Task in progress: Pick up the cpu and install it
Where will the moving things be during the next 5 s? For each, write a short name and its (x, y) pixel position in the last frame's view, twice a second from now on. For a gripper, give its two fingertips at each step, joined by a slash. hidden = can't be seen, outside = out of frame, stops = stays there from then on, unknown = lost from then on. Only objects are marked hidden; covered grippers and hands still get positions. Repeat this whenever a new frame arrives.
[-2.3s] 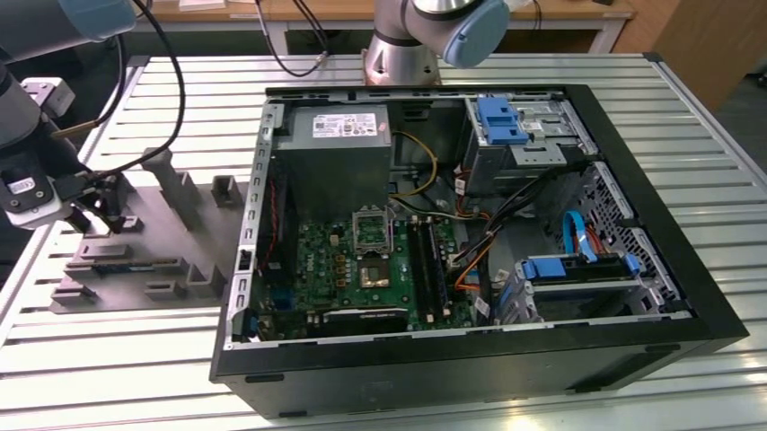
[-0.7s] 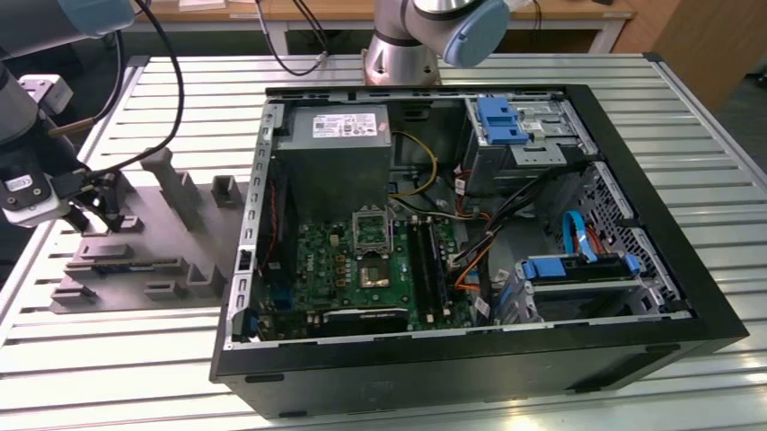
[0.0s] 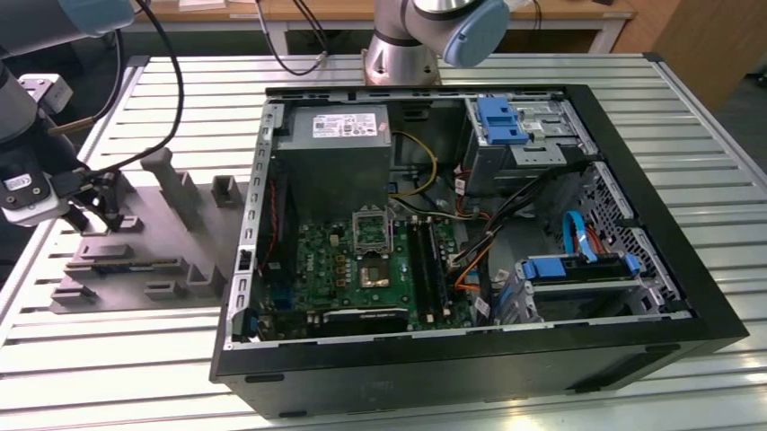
silver square CPU: (96, 221) (95, 221) (94, 220) (92, 219) (82, 209) (73, 200) (63, 190) (53, 179) (40, 165) (26, 152) (13, 138)
gripper: (122, 233)/(94, 234) (121, 233)/(93, 234) (120, 231)/(91, 232) (119, 230)/(90, 232) (112, 223)/(82, 224) (102, 212)/(72, 213) (92, 201)/(60, 202) (81, 189)/(48, 190) (70, 177)/(36, 178) (59, 165)/(23, 166) (47, 152)/(10, 153)

